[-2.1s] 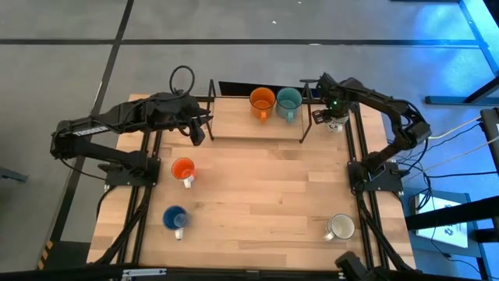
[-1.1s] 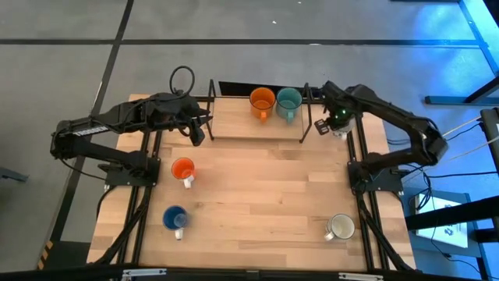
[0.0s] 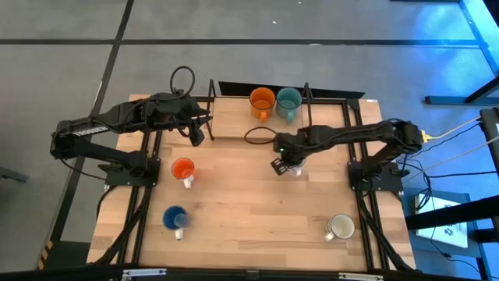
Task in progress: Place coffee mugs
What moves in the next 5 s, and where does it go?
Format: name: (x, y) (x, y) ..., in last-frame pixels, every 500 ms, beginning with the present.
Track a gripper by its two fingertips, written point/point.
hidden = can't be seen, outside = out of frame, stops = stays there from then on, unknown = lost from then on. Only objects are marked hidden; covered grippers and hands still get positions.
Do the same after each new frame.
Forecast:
white mug with black pattern: (294, 165) (283, 161) (279, 159) (277, 158) (277, 158) (277, 158) (277, 158) (279, 158) (280, 158) (269, 148) (252, 126)
robot's left gripper: (210, 112)/(212, 116) (210, 112)/(212, 116) (210, 112)/(212, 116) (224, 118)/(227, 124) (259, 123)/(263, 129) (269, 136)/(273, 141) (270, 143)/(274, 148) (274, 145)/(277, 149) (277, 149)/(278, 150) (272, 137)/(272, 138) (244, 108)/(244, 109)
robot's right gripper: (285, 164)/(285, 164) (273, 163)/(274, 162) (266, 164)/(270, 161) (279, 149)/(283, 140) (307, 145)/(311, 135) (311, 147)/(315, 138) stops

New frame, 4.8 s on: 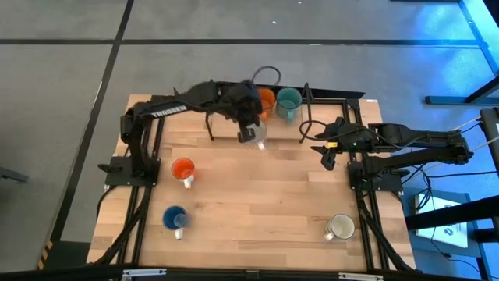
white mug with black pattern: (256, 134) (246, 114) (239, 103) stops
robot's left gripper: (255, 120)/(255, 121) (238, 92)/(238, 93) (239, 93)/(239, 93) (239, 94)/(239, 95) (242, 90)/(242, 93) (240, 84)/(241, 90) (246, 92)/(248, 98) (248, 138)/(249, 146) (220, 159)/(220, 167) (216, 167)/(216, 175) (216, 167)/(216, 174)
robot's right gripper: (311, 147)/(315, 138) (311, 147)/(314, 138) (308, 146)/(312, 137) (306, 148)/(311, 139) (306, 149)/(310, 140) (306, 149)/(310, 140) (305, 152)/(309, 143) (303, 160)/(306, 152) (292, 180)/(296, 172) (313, 226)/(320, 220) (330, 235)/(339, 229)

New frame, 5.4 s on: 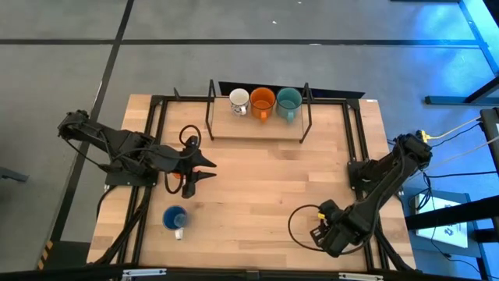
robot's left gripper: (217, 167)/(216, 174) (216, 167)/(216, 175) (216, 167)/(216, 175) (216, 164)/(217, 172) (217, 161)/(217, 168) (217, 156)/(219, 164) stops
robot's right gripper: (325, 233)/(335, 228) (328, 229)/(330, 228) (312, 220)/(312, 219) (294, 174)/(295, 174) (292, 145)/(292, 145) (289, 136)/(290, 135) (286, 134)/(286, 134) (287, 135)/(287, 134) (285, 133)/(288, 128) (284, 133)/(287, 127) (252, 150)/(254, 142)

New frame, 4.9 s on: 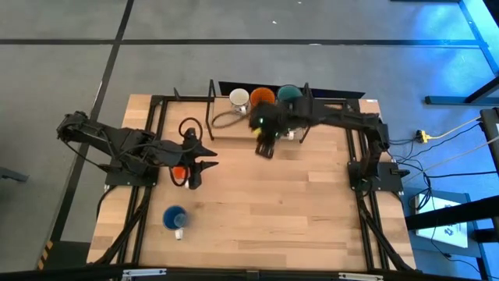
white mug with red-orange interior: (184, 171) (184, 171) (184, 171) (187, 171) (203, 172) (221, 173) (249, 176) (253, 176) (254, 174) stops
robot's left gripper: (218, 155)/(219, 162) (188, 159)/(191, 167) (176, 155)/(181, 161) (179, 160)/(183, 166) (188, 162)/(188, 163) (220, 161)/(220, 162) (248, 164)/(248, 165) (252, 165)/(253, 166) (252, 162)/(253, 163) (253, 160)/(254, 163) (249, 150)/(250, 155)
robot's right gripper: (259, 140)/(261, 133) (246, 183)/(246, 175) (248, 187)/(249, 180) (248, 187)/(249, 180) (257, 191)/(258, 183) (281, 190)/(283, 182) (293, 194)/(297, 188) (293, 193)/(297, 187) (293, 192)/(296, 186) (293, 192)/(296, 185) (289, 194)/(293, 188)

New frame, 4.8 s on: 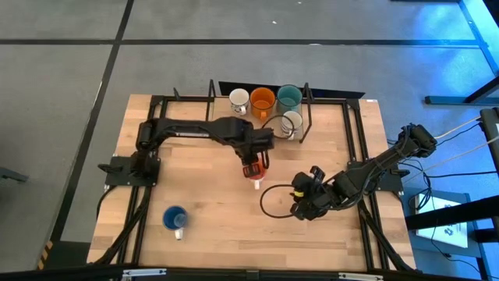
white mug with red-orange interior: (256, 172) (256, 172) (256, 172) (256, 172) (256, 172) (256, 172) (259, 161) (263, 147) (267, 134) (268, 129) (267, 127)
robot's left gripper: (252, 155)/(253, 160) (227, 156)/(228, 161) (204, 166)/(204, 171) (193, 171)/(192, 176) (193, 172)/(191, 177) (194, 169)/(193, 174) (194, 167)/(193, 172) stops
robot's right gripper: (290, 194)/(294, 188) (282, 196)/(288, 188) (259, 195)/(265, 185) (256, 196)/(263, 191) (253, 189)/(260, 185) (252, 188)/(259, 184) (255, 184)/(257, 183) (258, 174)/(259, 174) (264, 148)/(266, 148) (259, 142)/(261, 142) (262, 141)/(264, 141)

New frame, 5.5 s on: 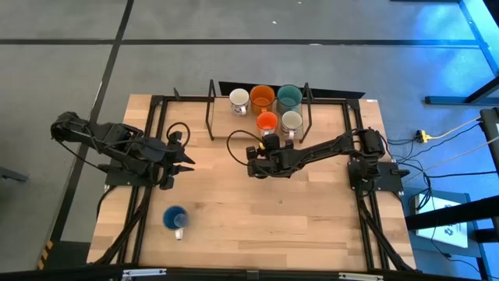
white mug with blue interior: (176, 220) (176, 220) (176, 220) (176, 220) (176, 220) (176, 220) (176, 220) (176, 220) (177, 220) (186, 213) (212, 193)
robot's left gripper: (195, 164)/(194, 169) (195, 164)/(194, 169) (195, 164)/(194, 169) (195, 164)/(194, 169) (190, 181)/(188, 185) (180, 204)/(180, 209) (177, 204)/(177, 210) (173, 198)/(173, 207) (177, 202)/(177, 211) (187, 203)/(187, 203) (218, 178)/(218, 179)
robot's right gripper: (264, 137)/(265, 137) (264, 136)/(266, 136) (263, 136)/(268, 136) (264, 141)/(273, 139) (252, 193)/(258, 185) (262, 227)/(266, 218) (267, 231)/(271, 221) stops

